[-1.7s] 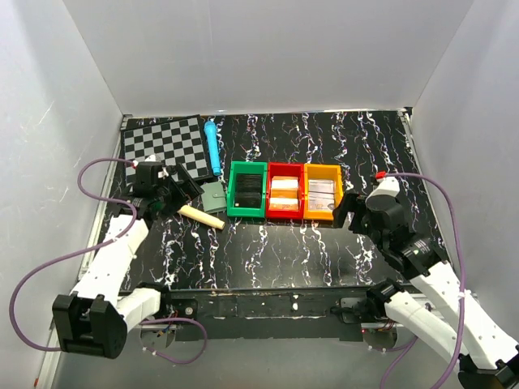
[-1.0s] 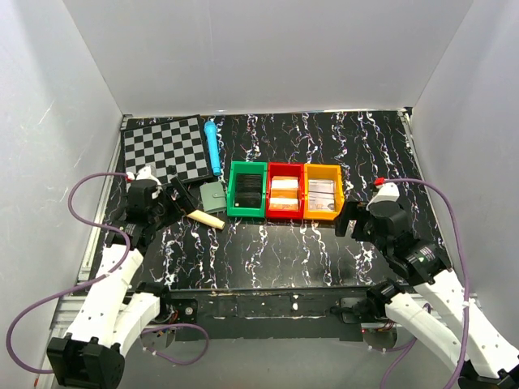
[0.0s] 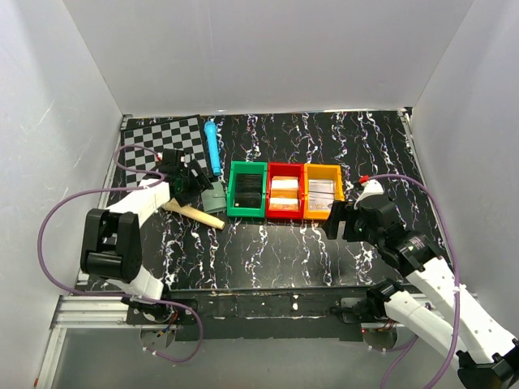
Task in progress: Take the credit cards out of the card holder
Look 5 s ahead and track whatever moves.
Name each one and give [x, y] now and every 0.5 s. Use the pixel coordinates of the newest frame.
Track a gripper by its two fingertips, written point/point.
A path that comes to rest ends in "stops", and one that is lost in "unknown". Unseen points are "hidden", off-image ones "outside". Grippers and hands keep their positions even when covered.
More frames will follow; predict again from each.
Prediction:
green card holder: [213, 197] [213, 197] [213, 197] [213, 195] [211, 181] [231, 199] [254, 242] [259, 260] [261, 261] [268, 266] [270, 269]
robot's left gripper: [195, 199]/[212, 188] [196, 202]/[210, 193] [201, 199]/[206, 196] [203, 197]/[204, 196] [200, 177]/[201, 176] [215, 187]/[217, 187] [244, 248]/[246, 248] [240, 253]/[256, 247] [240, 258]/[246, 257] [258, 259]/[262, 258] [247, 257]/[260, 254]
robot's right gripper: [324, 225]/[349, 225] [322, 224]/[347, 224] [323, 224]/[348, 223] [323, 223]/[348, 223] [323, 224]/[347, 223] [323, 223]/[347, 223] [311, 237]/[331, 236] [293, 252]/[312, 252] [277, 253]/[297, 254] [281, 254]/[298, 255] [282, 264]/[299, 265]

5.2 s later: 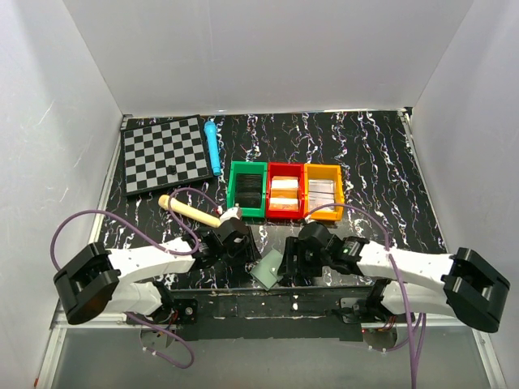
robot's right gripper: [278, 272]/[296, 274] [272, 260]/[287, 264] [278, 250]/[295, 254] [281, 264]/[298, 266] [268, 259]/[282, 263] [274, 254]/[284, 257] [278, 255]/[284, 256] [283, 255]/[291, 257] [279, 256]/[287, 257] [277, 257]/[282, 258] [278, 255]/[278, 255]

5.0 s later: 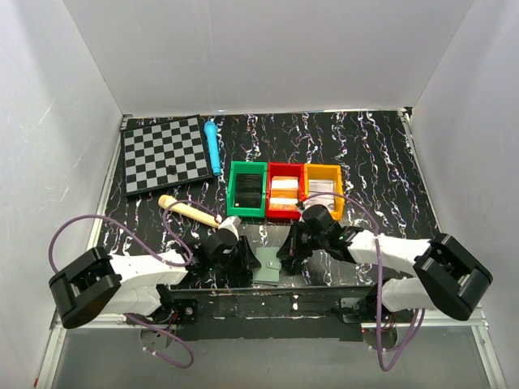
green card holder: [267, 266] [273, 269] [278, 265] [277, 263] [273, 261] [271, 259] [267, 260] [264, 262] [264, 261] [268, 256] [271, 252]
robot's left gripper: [252, 265]/[260, 264] [244, 256]/[256, 255] [252, 244]/[262, 245] [262, 246]/[270, 252] [263, 245]/[268, 253] [265, 245]/[268, 255] [269, 253]/[269, 258] [266, 251]/[265, 258] [266, 253]/[266, 255] [269, 242]/[269, 244] [273, 242]/[273, 243]
robot's right gripper: [278, 254]/[278, 254] [281, 257]/[281, 257] [283, 252]/[283, 252] [281, 251]/[281, 251] [278, 249]/[278, 249] [276, 248]/[276, 248] [275, 247]/[275, 247] [275, 247]/[275, 247] [275, 249]/[279, 247] [279, 249]/[290, 243] [276, 251]/[281, 248]

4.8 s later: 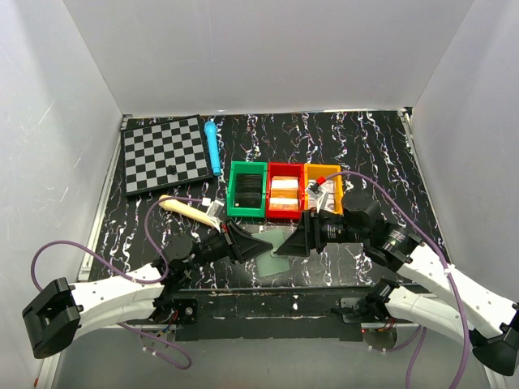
green card holder: [272, 252] [269, 252] [268, 252] [273, 247] [278, 240] [277, 236] stops
robot's left gripper: [272, 242]/[273, 244] [273, 240]/[274, 244] [269, 239]/[269, 241] [269, 239]/[270, 240] [277, 226]/[280, 225] [268, 224]/[272, 223] stops
robot's right gripper: [277, 250]/[284, 246] [275, 251]/[276, 250] [275, 251]/[276, 250] [279, 248]/[284, 246] [291, 232]/[302, 228] [285, 231]/[300, 226] [275, 232]/[288, 228] [275, 233]/[285, 230] [277, 234]/[283, 232] stops

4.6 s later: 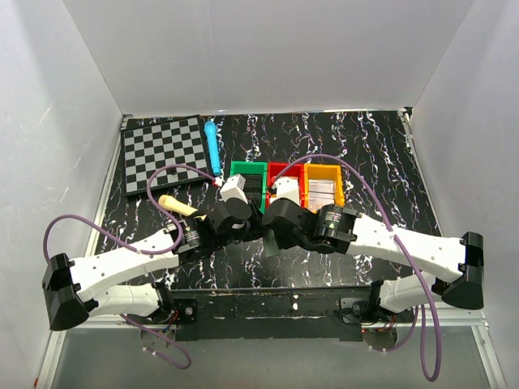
green card holder: [275, 235] [274, 236] [273, 236] [272, 237] [269, 238] [265, 239] [265, 241] [266, 250] stops
robot's left gripper: [269, 224]/[273, 223] [269, 224]/[273, 223] [268, 225]/[272, 224] [265, 225]/[269, 224] [257, 227]/[260, 226] [262, 225]/[264, 225] [261, 228]/[263, 228] [265, 238]/[266, 240] stops
robot's right gripper: [279, 234]/[279, 234] [281, 235]/[281, 235] [281, 235]/[281, 235] [287, 237]/[287, 237] [295, 234]/[313, 230] [281, 237]/[297, 231] [285, 239]/[296, 235] [286, 243]/[297, 237] [282, 245]/[291, 239] [284, 246]/[293, 240] [281, 250]/[288, 243]

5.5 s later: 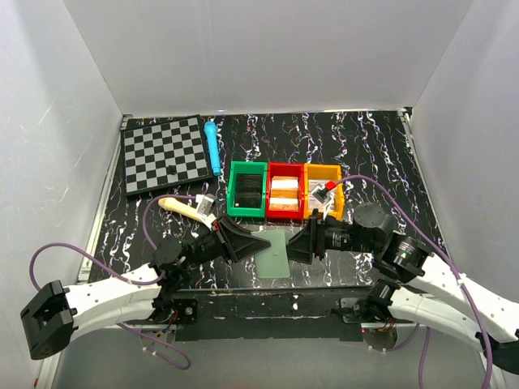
green card holder: [271, 254] [269, 253] [269, 253] [274, 253] [276, 254] [284, 249] [294, 244] [291, 240] [289, 242] stops
robot's left gripper: [271, 239]/[270, 241] [269, 239]/[268, 241] [268, 239]/[267, 241] [274, 240]/[273, 241] [276, 236]/[274, 242] [277, 232]/[278, 237] [278, 232]/[281, 236] [281, 232]/[287, 234] [278, 233]/[283, 236] [273, 233]/[277, 236] [274, 238]/[277, 240]
robot's right gripper: [276, 253]/[281, 246] [283, 249]/[287, 243] [286, 247]/[290, 242] [281, 250]/[284, 246] [284, 250]/[284, 250] [291, 243]/[291, 243] [303, 240]/[303, 240] [304, 238]/[304, 238] [300, 238]/[300, 238] [298, 239]/[298, 239] [297, 241]/[297, 241]

